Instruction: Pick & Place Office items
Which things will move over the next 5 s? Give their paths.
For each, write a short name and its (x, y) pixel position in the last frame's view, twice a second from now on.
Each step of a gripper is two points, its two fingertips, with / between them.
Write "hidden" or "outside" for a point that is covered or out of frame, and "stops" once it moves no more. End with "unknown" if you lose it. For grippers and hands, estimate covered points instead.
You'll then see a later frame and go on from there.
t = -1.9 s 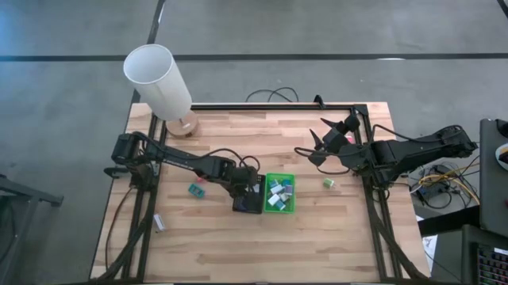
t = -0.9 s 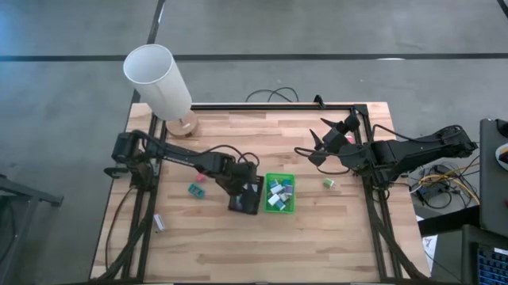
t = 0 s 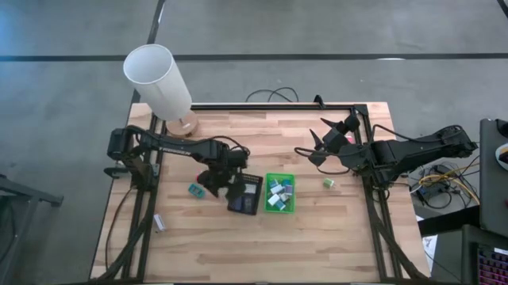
robot's left gripper: (218, 198)/(231, 204) (195, 188)/(209, 197) (191, 166)/(200, 180) (196, 156)/(204, 170) (193, 169)/(200, 183) (202, 173)/(208, 187) (199, 171)/(205, 185) (199, 170)/(204, 184) (199, 172)/(201, 178) (224, 179)/(224, 185) (249, 172)/(249, 179)
robot's right gripper: (311, 130)/(320, 119) (310, 130)/(320, 119) (310, 130)/(320, 119) (310, 130)/(320, 119) (310, 130)/(320, 120) (310, 130)/(320, 120) (310, 130)/(320, 120) (310, 130)/(320, 120) (310, 130)/(320, 120) (303, 144)/(310, 132) (290, 176)/(290, 163)

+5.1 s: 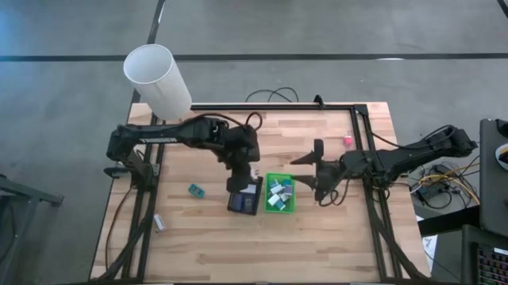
pink and white sharpener: (254, 173) (268, 176) (274, 180) (277, 178) (276, 177) (274, 177) (275, 178) (276, 178) stops
robot's left gripper: (251, 172)/(251, 179) (268, 175)/(268, 182) (274, 179)/(274, 185) (278, 177)/(277, 183) (272, 175)/(272, 181) (272, 175)/(272, 181) (275, 175)/(274, 181) (276, 177)/(275, 183) (277, 177)/(277, 183) (279, 177)/(279, 183) (281, 179)/(280, 185)
robot's right gripper: (291, 177)/(290, 164) (291, 180)/(290, 167) (292, 187)/(291, 174) (291, 189)/(289, 176) (276, 181)/(275, 169) (281, 171)/(282, 158) (278, 177)/(279, 164) (278, 180)/(277, 169) (283, 189)/(279, 177) (284, 189)/(279, 177) (282, 183)/(278, 172)

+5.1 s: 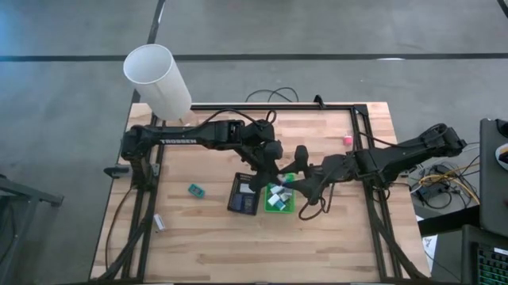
pink and white sharpener: (279, 179) (280, 179) (280, 179) (280, 179) (281, 178) (288, 174) (298, 171) (298, 178) (291, 191) (286, 200) hidden
robot's left gripper: (281, 179)/(280, 184) (280, 180)/(279, 186) (279, 180)/(278, 186) (277, 180)/(276, 186) (275, 177)/(274, 186) (264, 171)/(265, 183) (248, 150)/(248, 167) (241, 124)/(249, 143) (232, 126)/(244, 140) stops
robot's right gripper: (282, 183)/(278, 172) (274, 188)/(269, 177) (277, 186)/(272, 176) (277, 184)/(274, 177) (280, 178)/(277, 172) (283, 176)/(280, 169) (299, 174)/(298, 166) (290, 180)/(290, 173) (285, 193)/(284, 185) (285, 205)/(283, 199) (283, 206)/(281, 199)

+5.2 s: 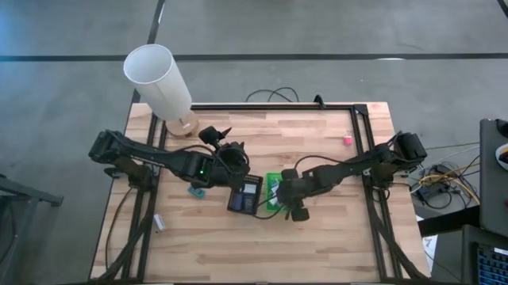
robot's left gripper: (231, 127)/(243, 141) (231, 127)/(243, 141) (230, 127)/(242, 141) (231, 129)/(242, 143) (230, 131)/(241, 146) (230, 131)/(240, 146) (226, 133)/(236, 148) stops
robot's right gripper: (284, 204)/(282, 197) (281, 203)/(279, 191) (310, 185)/(312, 172) (311, 181)/(317, 170) (310, 180)/(316, 169) (312, 183)/(318, 172) (325, 178)/(333, 168) (331, 181)/(339, 171) (329, 187)/(337, 177) (328, 189)/(335, 179) (326, 190)/(332, 181)

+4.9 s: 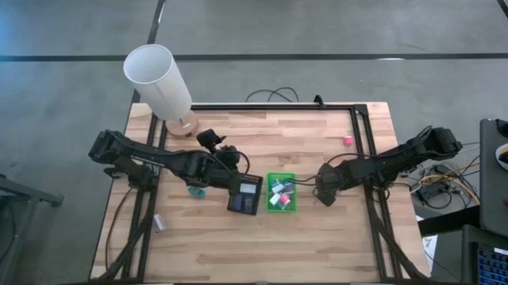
green and white sharpener: hidden hidden hidden (315, 154) (311, 164) (303, 182) (291, 195) (291, 188) hidden hidden hidden
robot's right gripper: (326, 190)/(333, 181) (326, 186)/(330, 182) (322, 184)/(325, 179) (318, 166)/(322, 161) (312, 160)/(317, 154) (298, 186)/(300, 179) (289, 198)/(289, 191) (289, 192)/(289, 185) (283, 194)/(284, 187) (281, 197)/(283, 183) (283, 182)/(286, 164)

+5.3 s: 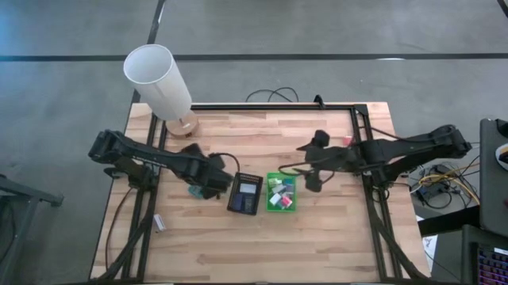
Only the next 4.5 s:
robot's left gripper: (203, 160)/(210, 175) (184, 189)/(190, 206) (176, 169)/(175, 184) (199, 177)/(195, 193) (204, 183)/(199, 198) (199, 185)/(191, 199) (196, 184)/(188, 198) (198, 186)/(190, 197) (195, 188)/(192, 193) (217, 183)/(214, 189)

